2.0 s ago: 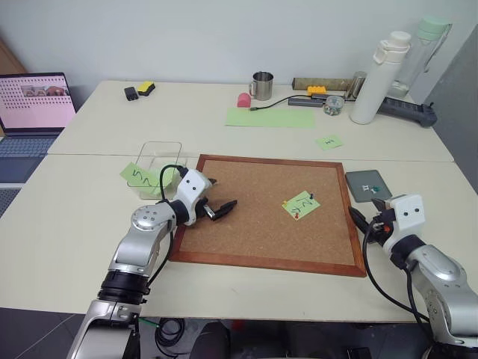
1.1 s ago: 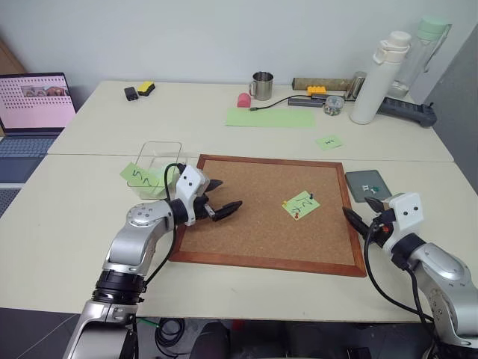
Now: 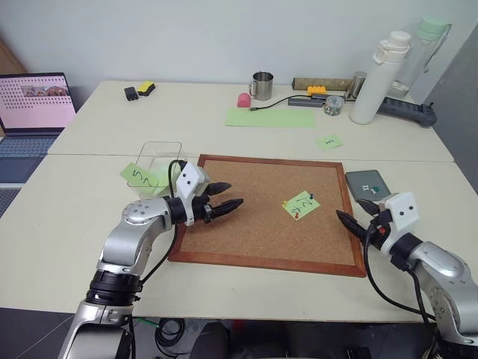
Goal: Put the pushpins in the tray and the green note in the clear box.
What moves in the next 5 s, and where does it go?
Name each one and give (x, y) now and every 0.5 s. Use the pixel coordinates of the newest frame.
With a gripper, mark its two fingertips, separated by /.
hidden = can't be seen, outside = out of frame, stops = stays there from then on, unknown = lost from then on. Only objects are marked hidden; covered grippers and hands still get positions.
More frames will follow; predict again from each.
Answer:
left gripper: (232, 185)/(243, 200) (246, 203)/(246, 206) (252, 218)/(253, 220) stops
right gripper: (336, 210)/(356, 200) (322, 203)/(341, 191) (302, 194)/(320, 184) (297, 197)/(310, 190) (306, 193)/(308, 191) (323, 185)/(325, 182) (344, 174)/(347, 172) (369, 170)/(371, 168) (364, 172)/(367, 170) (360, 175)/(366, 173) (357, 179)/(372, 176)

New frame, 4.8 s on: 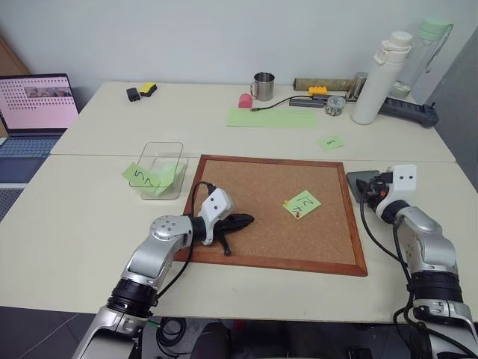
right gripper: (356, 179)/(371, 177) (357, 178)/(372, 175) (358, 180)/(372, 177) (359, 181)/(372, 178) (348, 184)/(362, 180) (318, 200)/(329, 193) (287, 215)/(296, 206) (287, 202)/(291, 198) (296, 189)/(299, 187) (325, 182)/(329, 180) (354, 175)/(358, 173)

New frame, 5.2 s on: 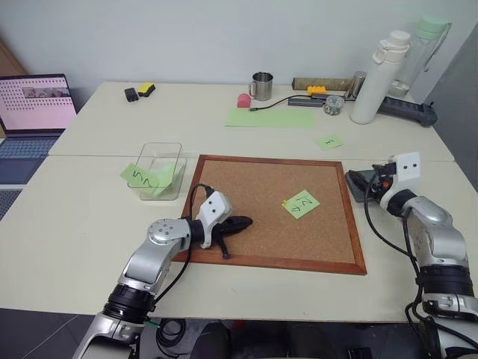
green paper note: (301, 205) (301, 205) (301, 205) (300, 202) (312, 175) (304, 186) (289, 191) (274, 191) (269, 189) (267, 185) (271, 181)
left gripper: (252, 219)/(252, 221) (252, 219)/(252, 221) (251, 219)/(252, 221) (251, 219)/(252, 221) (250, 218)/(252, 222) (258, 194)/(265, 199) (264, 184)/(274, 189) (267, 185)/(277, 189) (271, 184)/(275, 186) (270, 180)/(273, 181) (275, 176)/(277, 178)
right gripper: (349, 171)/(372, 165) (273, 209)/(289, 194) (272, 204)/(286, 194) (277, 199)/(279, 197) (289, 179)/(291, 177) (280, 201)/(280, 198) (266, 214)/(266, 211) (251, 218)/(250, 215) (256, 207)/(256, 204) (271, 188)/(272, 185) (316, 160)/(319, 157)

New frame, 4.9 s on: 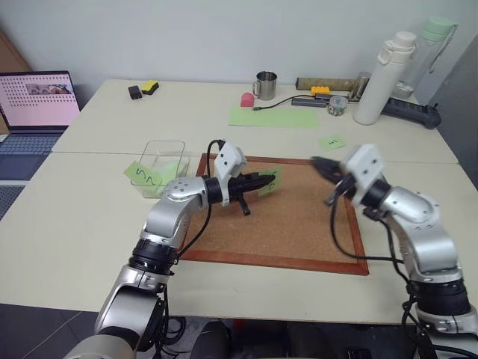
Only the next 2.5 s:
green paper note: (270, 181) (275, 182) (281, 184) (240, 167) (196, 171) (161, 179)
left gripper: (274, 176)/(276, 177) (281, 177)/(283, 179) (288, 178)/(291, 181) (241, 158)/(248, 160) (191, 157)/(206, 157) (161, 138)/(186, 157)
right gripper: (311, 160)/(313, 157) (333, 161)/(342, 158) (354, 163)/(372, 158) (330, 166)/(347, 154) (314, 173)/(328, 157) (308, 182)/(322, 163)

